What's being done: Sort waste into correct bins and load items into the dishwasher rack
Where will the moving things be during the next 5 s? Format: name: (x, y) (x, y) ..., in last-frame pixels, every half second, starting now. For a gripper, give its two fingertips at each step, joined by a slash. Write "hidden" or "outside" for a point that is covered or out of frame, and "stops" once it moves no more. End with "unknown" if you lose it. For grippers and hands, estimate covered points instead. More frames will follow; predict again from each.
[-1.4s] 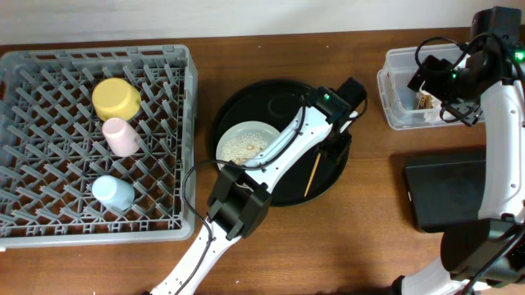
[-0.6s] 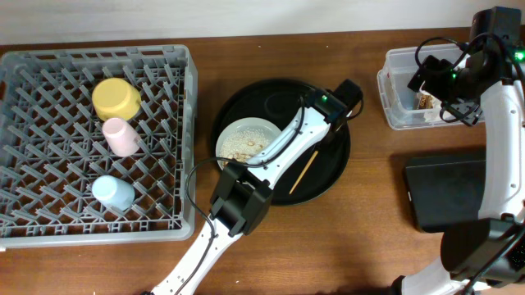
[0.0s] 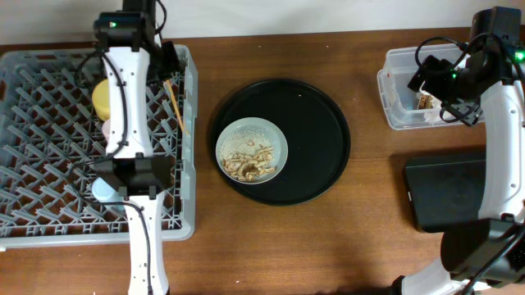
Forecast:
pale grey plate: (251, 150) (251, 150) (251, 150) (251, 150) (251, 150) (251, 150) (251, 150) (260, 148) (296, 139) stops
rice and peanut shell scraps: (248, 156) (248, 156) (248, 156) (248, 156) (248, 156) (248, 156) (248, 156) (256, 154) (291, 146) stops
robot's left gripper: (170, 77)/(170, 77) (168, 85)/(189, 84) (128, 46)/(178, 41) (98, 142)/(141, 119) (88, 146)/(130, 119) stops
robot's right gripper: (414, 85)/(451, 110) (414, 85)/(451, 110) (414, 85)/(451, 109) (414, 85)/(451, 110) (376, 87)/(406, 111) (283, 141)/(296, 140) (282, 142)/(295, 142) (288, 149)/(290, 149) (341, 142)/(349, 142) (245, 124)/(276, 119) (251, 127)/(266, 125)

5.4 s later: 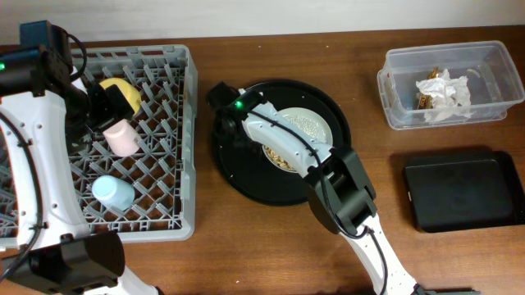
pale grey plate: (297, 140) (299, 140) (306, 130) (329, 127) (373, 125) (430, 125) (443, 141) (457, 157) (468, 159) (479, 152) (470, 160)
rice and peanut shell scraps: (294, 145) (295, 144) (307, 134) (331, 132) (372, 130) (425, 135) (440, 156) (456, 177) (464, 187) (468, 191) (468, 192)
robot's right gripper: (257, 137)/(268, 136) (266, 141)/(266, 141) (270, 126)/(271, 126) (298, 131)/(298, 131) (327, 110)/(327, 110) (425, 105)/(426, 105) (456, 111)/(456, 111) (457, 123)/(457, 124) (478, 124)/(478, 124) (499, 117)/(499, 117) (480, 137)/(480, 137)

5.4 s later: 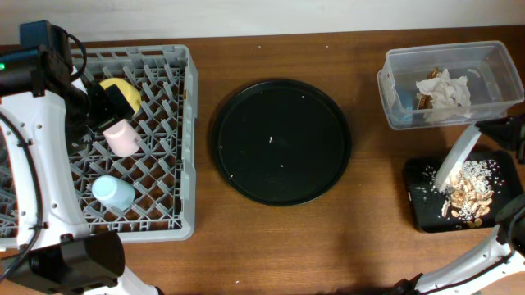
pale grey plate: (457, 157) (456, 147) (461, 150) (454, 146) (391, 121) (291, 127) (278, 143) stops
robot's left gripper: (88, 146)/(130, 119) (88, 146)/(130, 119) (88, 146)/(129, 119) (88, 146)/(129, 119) (87, 146)/(129, 119) (87, 146)/(129, 119) (87, 147)/(129, 119) (87, 146)/(129, 119) (183, 122)/(221, 107) (273, 111)/(302, 117) (308, 141)/(329, 151)
robot's right gripper: (478, 125)/(478, 125) (481, 117)/(481, 118) (487, 122)/(487, 123) (492, 116)/(492, 116) (361, 95)/(361, 95) (250, 134)/(252, 134) (273, 105)/(314, 106) (446, 57)/(494, 74) (454, 58)/(502, 76) stops

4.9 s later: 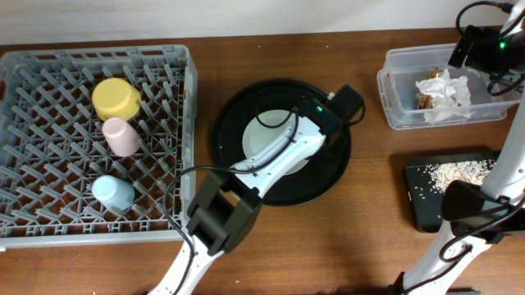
pale grey plate: (278, 143) (276, 142) (215, 94) (177, 69) (172, 85) (160, 97) (154, 98) stops
robot's left gripper: (308, 136)/(332, 147) (310, 152)/(310, 152) (259, 76)/(259, 76) (185, 50)/(185, 50) (175, 55)/(178, 43) (130, 81)/(147, 58) (125, 92)/(152, 85) (139, 249)/(189, 248) (163, 198)/(205, 209) (163, 180)/(206, 196) (157, 184)/(200, 195)

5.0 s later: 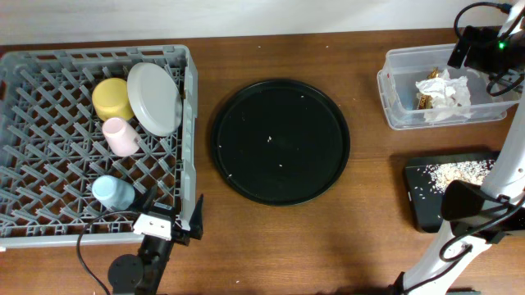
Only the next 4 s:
robot's right gripper: (453, 59)/(500, 76) (453, 59)/(500, 76) outside (504, 217)/outside (370, 187)/(414, 170) (360, 179)/(400, 167) (370, 178)/(412, 176) stops

